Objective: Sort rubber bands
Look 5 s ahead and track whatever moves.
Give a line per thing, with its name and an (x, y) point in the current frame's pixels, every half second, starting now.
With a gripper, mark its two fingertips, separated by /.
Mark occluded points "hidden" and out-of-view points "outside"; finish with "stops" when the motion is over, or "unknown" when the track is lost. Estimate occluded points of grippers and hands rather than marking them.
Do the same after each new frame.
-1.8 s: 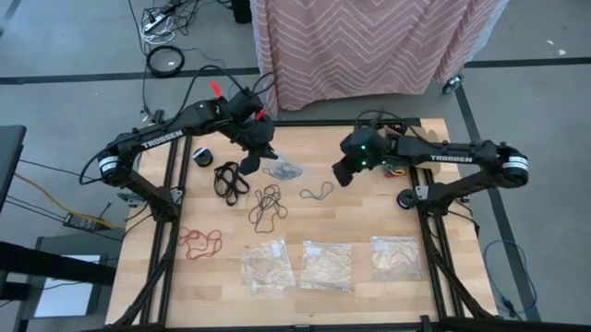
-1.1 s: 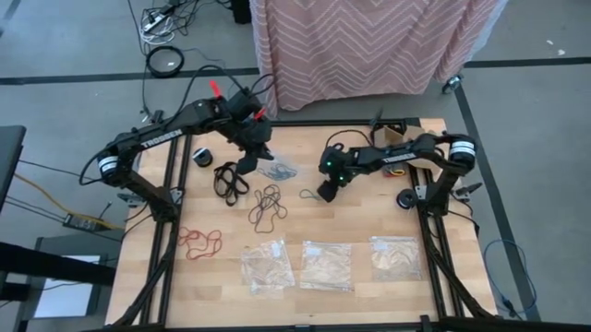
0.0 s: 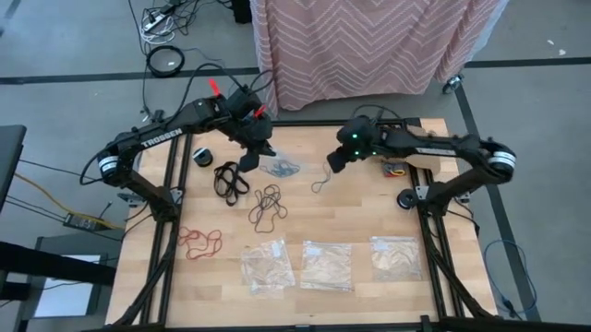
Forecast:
green rubber band: (322, 178) (322, 177) (321, 177) (320, 177) (323, 165) (326, 152) (321, 143) (320, 141) (321, 139) (324, 136) (324, 130)
clear zip bag with blue-green bands: (280, 164) (279, 165) (276, 168) (273, 171) (280, 168) (287, 165) (295, 164) (303, 163) (308, 160) (311, 150) (311, 153)
robot's left gripper: (274, 155)/(274, 155) (275, 156)/(275, 156) (270, 161)/(270, 161) (270, 161)/(270, 161) (273, 158)/(273, 158) (281, 158)/(281, 158) (289, 156)/(289, 156) (295, 156)/(295, 156) (300, 151)/(300, 151) (302, 144)/(302, 144) (302, 144)/(302, 144)
robot's right gripper: (331, 155)/(331, 155) (333, 166)/(334, 165) (321, 181)/(329, 177) (329, 181)/(329, 180) (327, 170)/(327, 170) (325, 148)/(325, 148) (321, 137)/(321, 136) (321, 133)/(321, 133) (322, 133)/(322, 133) (324, 132)/(324, 132) (325, 122)/(325, 122)

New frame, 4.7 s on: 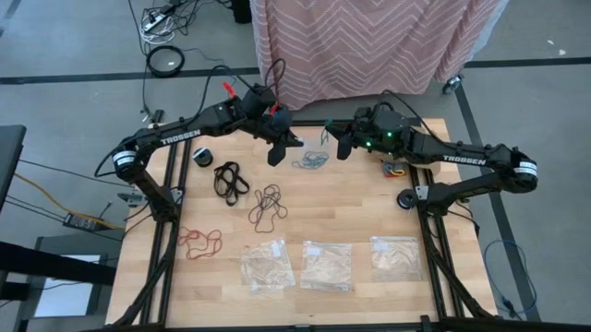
robot's right gripper: (326, 127)/(326, 127) (326, 120)/(326, 120) (326, 120)/(326, 120) (327, 130)/(327, 130) (330, 128)/(330, 128) (325, 140)/(325, 140) (327, 144)/(327, 144) (324, 141)/(324, 141) (326, 136)/(326, 136) stops

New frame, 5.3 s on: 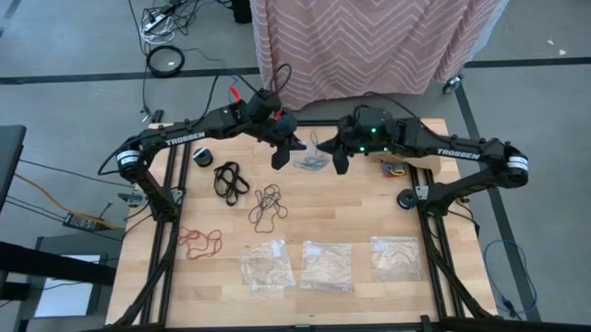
green rubber band: (315, 147) (318, 149) (321, 147) (321, 147) (318, 150) (314, 155) (308, 163) (301, 169) stops
clear zip bag with blue-green bands: (312, 156) (310, 158) (308, 160) (307, 161) (307, 161) (305, 161) (301, 163) (297, 166) (298, 167) stops
robot's right gripper: (318, 147)/(318, 147) (318, 148)/(318, 148) (320, 147)/(320, 147) (320, 141)/(320, 141) (321, 151)/(321, 151) (311, 160)/(311, 160) (307, 170)/(308, 164) (304, 166)/(307, 159) (303, 165)/(305, 158) (306, 165)/(305, 157) (314, 158)/(314, 154)

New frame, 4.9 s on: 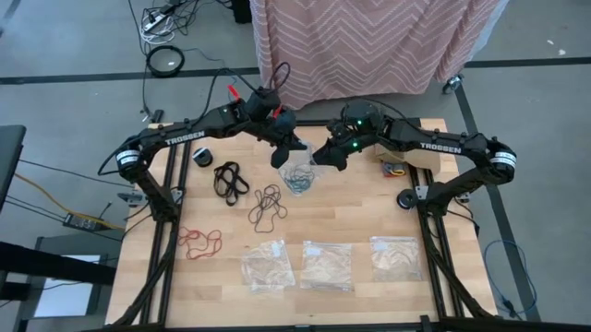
green rubber band: (301, 172) (315, 152) (316, 162) (319, 163) (319, 164) (320, 164) (321, 164) (319, 164) (320, 164) stops
clear zip bag with blue-green bands: (300, 170) (312, 151) (314, 157) (317, 157) stops
robot's left gripper: (306, 148)/(306, 148) (306, 149)/(306, 149) (308, 149)/(308, 149) (309, 147)/(309, 147) (309, 145)/(309, 148) (308, 142)/(308, 148) (304, 135)/(303, 141) stops
robot's right gripper: (311, 162)/(312, 157) (319, 147)/(320, 140) (315, 149)/(316, 139) (313, 148)/(313, 147) stops

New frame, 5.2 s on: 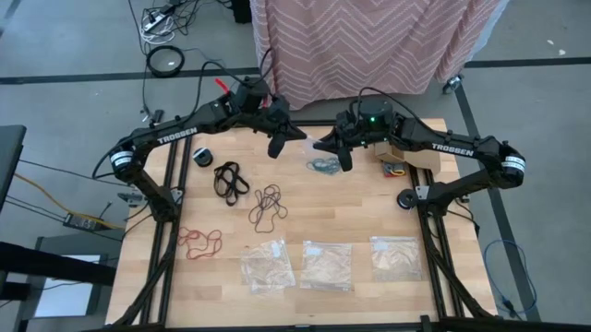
green rubber band: (325, 165) (324, 164) (324, 162) (325, 161) (324, 164) (322, 163) (324, 166) (323, 167) (320, 163) (312, 160) (303, 156)
clear zip bag with blue-green bands: (322, 157) (322, 156) (322, 154) (322, 154) (322, 156) (321, 155) (322, 158) (321, 159) (319, 155) (313, 153) (306, 151)

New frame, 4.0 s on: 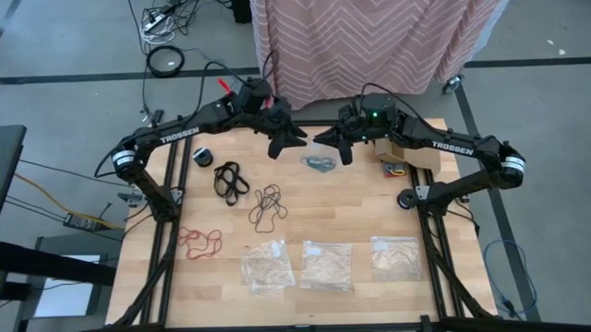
green rubber band: (320, 163) (312, 160) (303, 156) (295, 151) (303, 154) (309, 156) (307, 159) (308, 155) stops
clear zip bag with blue-green bands: (319, 155) (313, 153) (306, 151) (299, 148) (304, 149) (308, 149) (307, 148) (308, 147) stops
robot's left gripper: (306, 136)/(306, 144) (311, 140)/(311, 147) (312, 145)/(312, 145) (310, 138)/(310, 138) (309, 136)/(309, 136) (311, 135)/(311, 135) (312, 134)/(312, 134) (311, 132)/(311, 133) (311, 129)/(311, 134) (313, 125)/(313, 129) (313, 129)/(313, 129)

